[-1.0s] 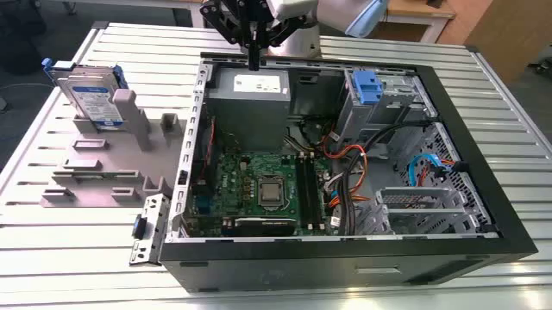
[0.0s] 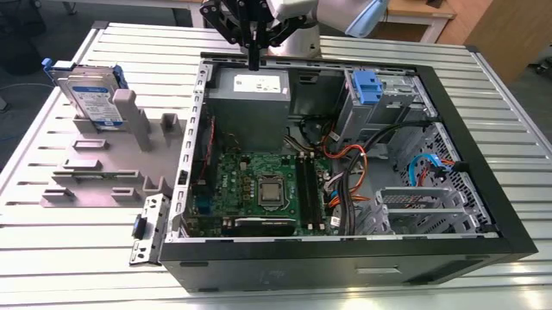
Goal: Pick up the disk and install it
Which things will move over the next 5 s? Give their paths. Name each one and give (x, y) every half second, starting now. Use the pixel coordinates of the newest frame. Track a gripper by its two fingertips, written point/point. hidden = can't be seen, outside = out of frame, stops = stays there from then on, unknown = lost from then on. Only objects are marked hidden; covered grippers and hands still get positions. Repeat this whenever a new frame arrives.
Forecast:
gripper: (254, 71)/(254, 69) (251, 71)/(251, 69) (248, 71)/(248, 69) (247, 71)/(247, 69) (246, 71)/(246, 69) (244, 71)/(244, 69) (243, 71)/(243, 69) (242, 71)/(242, 69) (240, 70)/(240, 69) (235, 70)/(235, 68) (233, 70)/(233, 68)

